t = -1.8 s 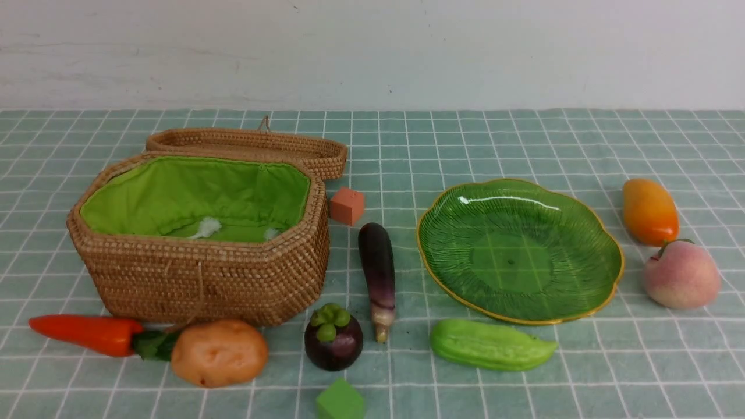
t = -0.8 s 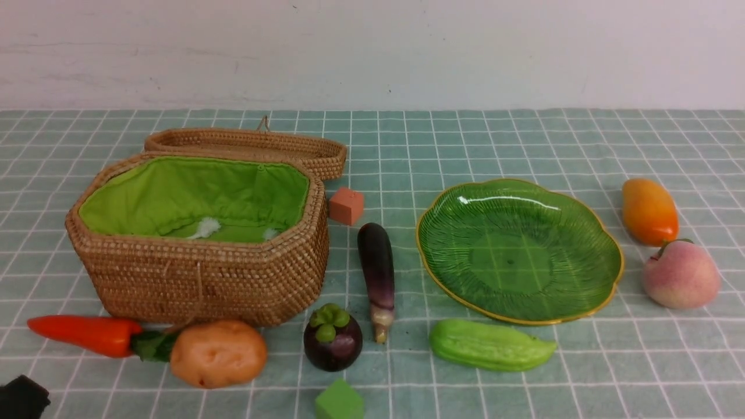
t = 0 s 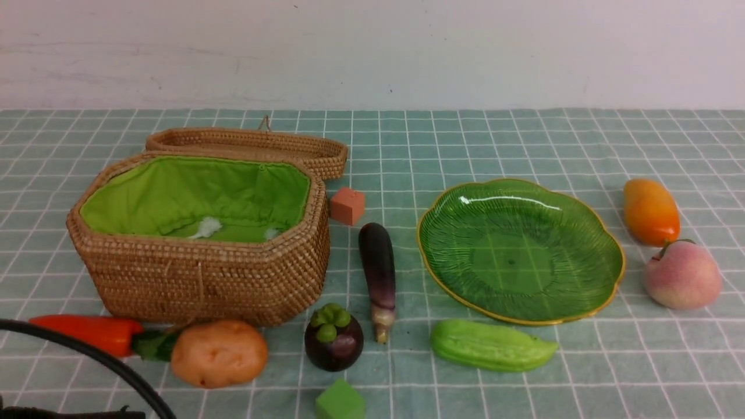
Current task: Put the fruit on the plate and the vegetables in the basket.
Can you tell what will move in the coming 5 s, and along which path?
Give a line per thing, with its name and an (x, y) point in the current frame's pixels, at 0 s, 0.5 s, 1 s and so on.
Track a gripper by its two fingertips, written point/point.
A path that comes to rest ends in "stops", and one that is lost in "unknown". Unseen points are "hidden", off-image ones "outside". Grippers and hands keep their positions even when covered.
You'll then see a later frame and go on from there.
orange carrot with green leaves: (101, 336) (101, 336) (101, 336) (101, 336) (101, 336) (102, 337) (103, 342) (104, 352) (109, 363) (114, 370) (109, 358)
robot's left gripper: outside (148, 361)/(148, 361) (49, 342)/(49, 342) (48, 331)/(54, 348) (41, 330)/(50, 360) (69, 300)/(76, 339) (75, 320)/(74, 357) (53, 347)/(47, 372) (45, 384)/(42, 411) (70, 376)/(71, 405) (79, 367)/(81, 393)

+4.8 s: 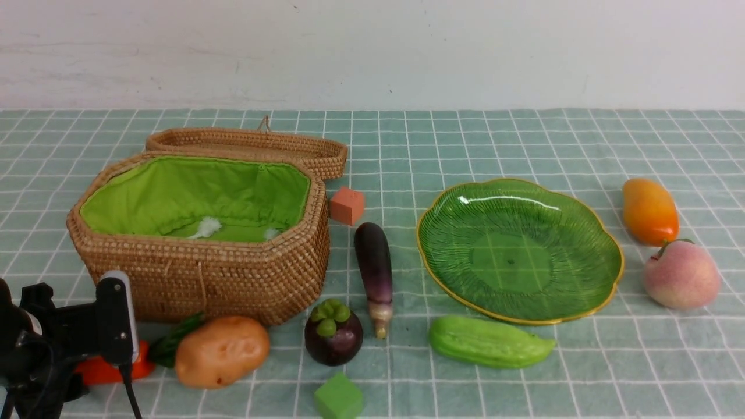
orange carrot with green leaves: (118, 364) (97, 348) (165, 198) (221, 173) (237, 229) stops
brown potato: (222, 351) (227, 363) (211, 356) (203, 351) stops
robot's left gripper: (79, 369)/(81, 396) (45, 371)/(46, 399) (80, 156)/(90, 187) (171, 159)/(183, 189) (154, 160)/(184, 200) (183, 368)/(183, 368) (175, 377)/(177, 378) (166, 324)/(215, 357) (178, 322)/(226, 358) (187, 328)/(230, 366) (188, 331)/(228, 366)

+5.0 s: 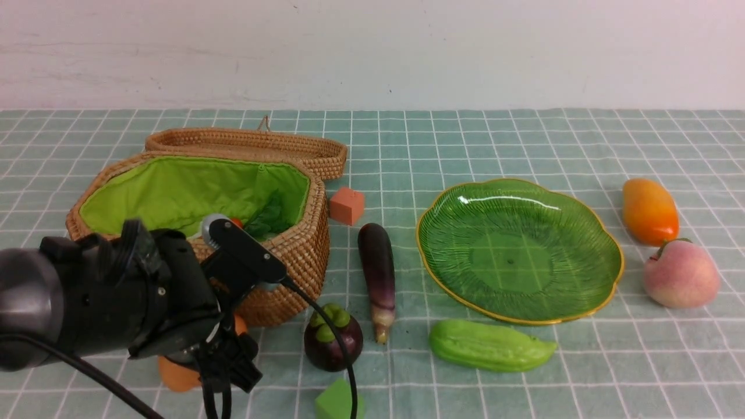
brown potato: (203, 351) (206, 365) (210, 379) (207, 377) (203, 371) (183, 152) (175, 180) hidden hidden hidden (160, 225)
robot's left gripper: (188, 331)/(228, 366) (190, 355)/(235, 387) (196, 359)/(241, 390) (200, 363)/(254, 396) (183, 355)/(235, 384) (165, 131)/(210, 180) (160, 135)/(200, 191) (208, 187)/(247, 215) (323, 356)/(338, 368) (324, 317)/(380, 354) (324, 321)/(372, 355)

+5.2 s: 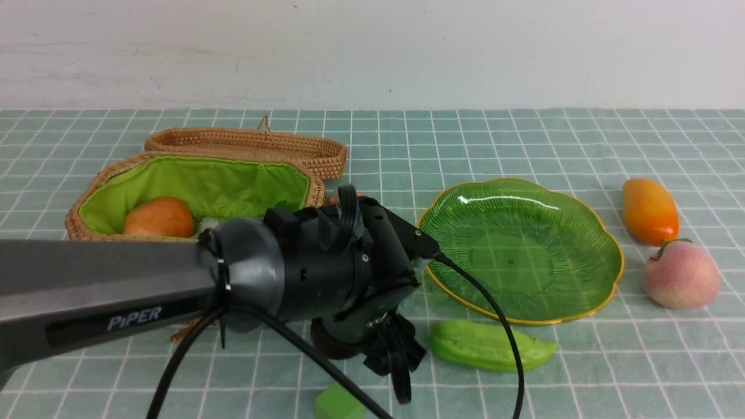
dark purple mangosteen: (336, 332) (339, 338) (341, 338) (341, 338) (341, 338) (340, 340) (388, 293) (485, 242) (471, 266) (466, 256) (463, 249)
robot's left gripper: (327, 314)/(375, 348) (341, 336)/(376, 374) (347, 363)/(349, 373) (353, 296)/(341, 363) (355, 309)/(337, 363) (352, 317)/(336, 362) (385, 266)/(389, 313) (477, 221)/(512, 249) (473, 221)/(517, 254) (390, 258)/(418, 272) (358, 281)/(397, 300)

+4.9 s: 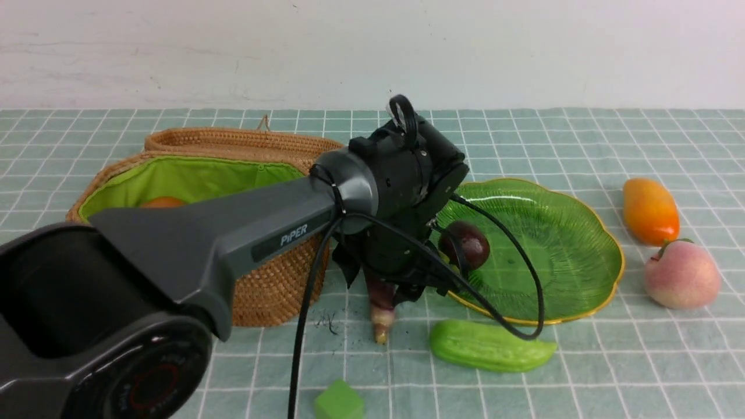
purple eggplant: (378, 278) (389, 235) (401, 192) (324, 111) (245, 180) hidden hidden hidden hidden hidden hidden
green cucumber: (491, 346) (491, 346) (491, 346) (491, 346) (491, 346) (491, 346) (491, 346) (491, 346) (491, 346) (489, 341) (427, 275)
robot's left gripper: (356, 276)/(395, 296) (367, 292)/(392, 305) (382, 229)/(406, 241) (240, 139)/(254, 165) (176, 174)/(183, 202) (164, 137)/(200, 175) (91, 185)/(91, 185) (91, 415)/(91, 415) stops
robot's right gripper: outside outside outside outside outside outside (570, 278)/(588, 269) (471, 362)/(483, 327) (460, 369)/(460, 309) (461, 378)/(454, 321) (466, 384)/(460, 329)

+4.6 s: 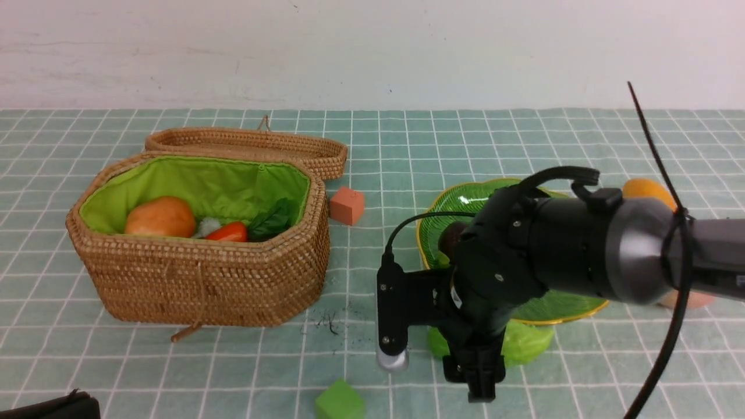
green cucumber: (489, 340) (412, 259) (335, 178) (258, 97) (250, 145) (241, 193) (236, 222) stops
pink peach: (681, 275) (681, 275) (681, 275) (681, 275) (681, 275) (681, 275) (681, 275) (681, 275) (681, 275) (681, 276) (638, 247)
robot's left gripper: (91, 413)/(91, 413) (91, 413)/(91, 413) (98, 403)/(98, 403) (79, 353)/(79, 353) (80, 360)/(80, 360) (81, 363)/(82, 363) (86, 383)/(86, 384) outside stops
robot's right gripper: (461, 376)/(453, 320) (470, 387)/(464, 333) (437, 377)/(437, 331) (209, 108)/(237, 62) (174, 176)/(204, 134) (213, 131)/(244, 94) (508, 57)/(508, 57) (709, 239)/(743, 247) (659, 250)/(724, 271) (659, 262)/(715, 279) (669, 217)/(707, 224)

